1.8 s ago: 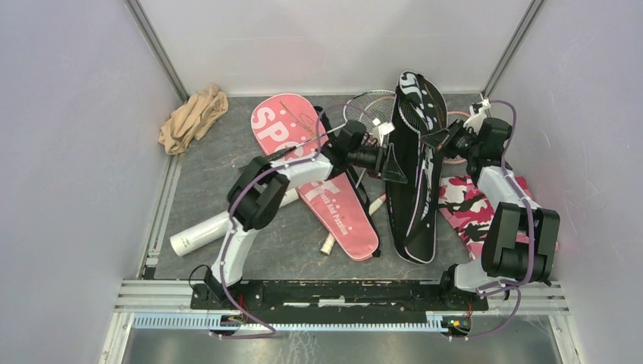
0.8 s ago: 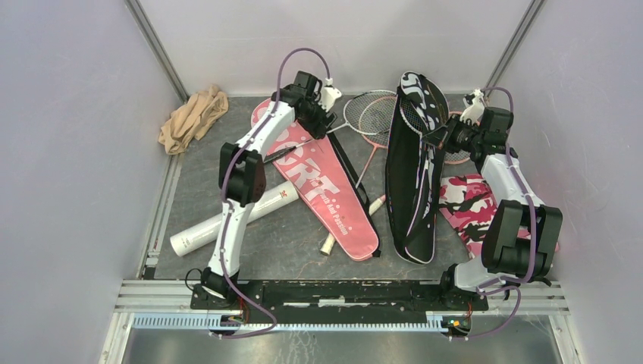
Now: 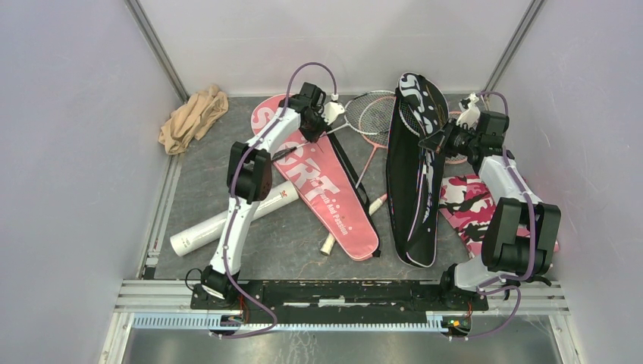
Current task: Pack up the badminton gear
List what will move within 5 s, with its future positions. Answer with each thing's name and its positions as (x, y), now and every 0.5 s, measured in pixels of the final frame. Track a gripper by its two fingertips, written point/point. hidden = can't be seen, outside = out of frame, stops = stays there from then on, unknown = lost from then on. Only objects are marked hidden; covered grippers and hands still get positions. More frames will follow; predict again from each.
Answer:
white racket with black handle: (336, 129) (332, 122) (332, 134) (339, 146) (359, 160) (373, 166) (387, 171) (395, 175) stops
robot's left gripper: (317, 141)/(317, 141) (308, 136)/(308, 136) (298, 128)/(298, 128) (318, 154)/(318, 154) (338, 159)/(338, 159) (376, 153)/(376, 153) (397, 164)/(400, 167) (377, 173)/(391, 188) (385, 193)/(393, 201) (386, 201)/(393, 207) (388, 207)/(389, 207)
robot's right gripper: (422, 143)/(422, 143) (424, 141)/(424, 141) (430, 127)/(430, 127) (422, 128)/(422, 128) (419, 129)/(419, 129) (413, 132)/(413, 132) (416, 138)/(416, 138) (414, 139)/(414, 139) stops

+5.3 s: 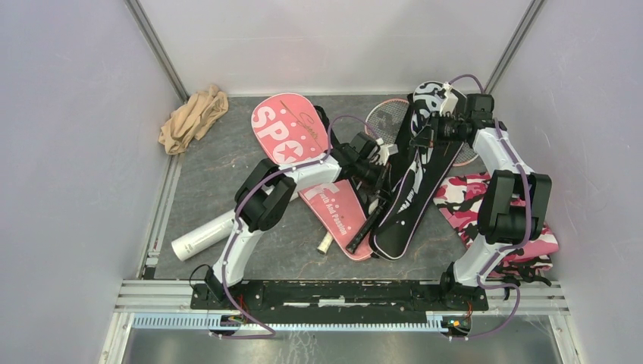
white racket with black handle: (397, 174) (404, 168) (411, 160) hidden hidden hidden hidden hidden (413, 158) stops
robot's left gripper: (393, 202)/(393, 202) (402, 188)/(402, 188) (409, 184)/(410, 183) (412, 182)/(413, 182) (416, 180)/(417, 179) (420, 182)/(422, 181) (420, 184)/(426, 181) (400, 185)/(413, 184) (377, 156)/(391, 159) (379, 160)/(392, 162) (386, 159)/(393, 160)

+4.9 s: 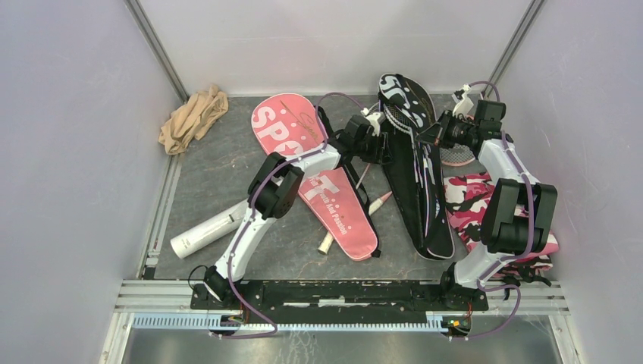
black racket bag: (415, 163) (414, 165) (392, 161) (366, 161) (355, 164) (352, 163) (354, 161) (358, 161) (367, 165) (378, 171) (360, 179)
robot's left gripper: (384, 159)/(393, 161) (387, 159)/(387, 159) (377, 133)/(377, 133) (347, 135)/(347, 135) (336, 136)/(336, 136) (342, 138)/(342, 138) (346, 131)/(346, 131) (348, 131)/(348, 131) (329, 114)/(343, 112) (310, 102)/(322, 127) (313, 130)/(311, 159)
robot's right gripper: (417, 138)/(417, 138) (418, 140)/(418, 140) (404, 135)/(404, 135) (366, 137)/(366, 137) (355, 147)/(358, 144) (351, 160)/(361, 150) (348, 158)/(361, 146) (352, 159)/(358, 154) (376, 151)/(376, 151) (378, 160)/(378, 160) (376, 175)/(376, 175)

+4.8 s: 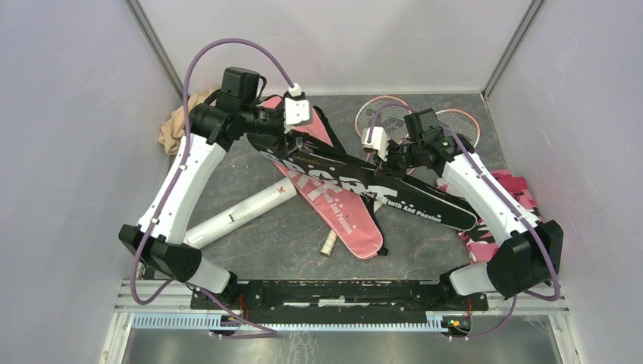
black racket bag: (360, 178) (360, 181) (359, 181) (358, 180) (358, 179) (358, 178) (358, 174) (361, 165) (364, 158) (369, 155) (377, 156)
robot's left gripper: (311, 119)/(313, 150) (315, 144)/(309, 169) (300, 149)/(293, 171) (287, 144)/(281, 166) (285, 143)/(280, 161) (280, 144)/(277, 158) (279, 146)/(277, 153) (284, 144)/(283, 151) (306, 142)/(306, 148) (321, 144)/(322, 150) (322, 146)/(323, 151)
robot's right gripper: (375, 171)/(375, 171) (376, 177)/(376, 177) (379, 176)/(379, 176) (380, 175)/(380, 175) (381, 173)/(381, 173) (381, 174)/(381, 174) (382, 171)/(382, 171) (387, 158)/(387, 158) (397, 149)/(401, 140) (354, 135)/(362, 118) (330, 140)/(336, 129)

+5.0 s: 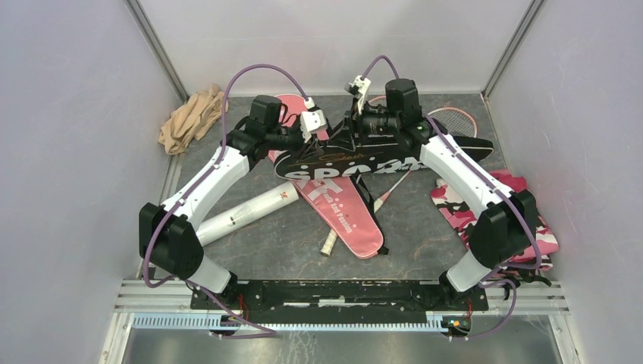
black racket bag: (378, 156) (378, 156) (378, 157) (377, 158) (376, 159) (371, 159) (362, 158) (346, 152) stops
pink racket bag: (323, 174) (323, 174) (323, 174) (323, 174) (323, 174) (322, 174) (321, 173) (309, 169) stops
robot's left gripper: (322, 146)/(324, 151) (322, 145)/(324, 150) (321, 146)/(323, 151) (320, 149)/(321, 154) (318, 149)/(319, 155) (313, 148)/(313, 153) (300, 140)/(300, 146) (274, 132)/(274, 137) (273, 136)/(273, 141) (276, 142)/(276, 147) (276, 142)/(276, 147)
robot's right gripper: (328, 141)/(333, 130) (322, 146)/(327, 137) (324, 144)/(325, 142) (326, 146)/(326, 146) (334, 147)/(334, 147) (356, 147)/(356, 147) (377, 148)/(377, 148) (412, 140)/(412, 140) (381, 137)/(390, 125) (352, 141)/(360, 136) (351, 144)/(357, 140)

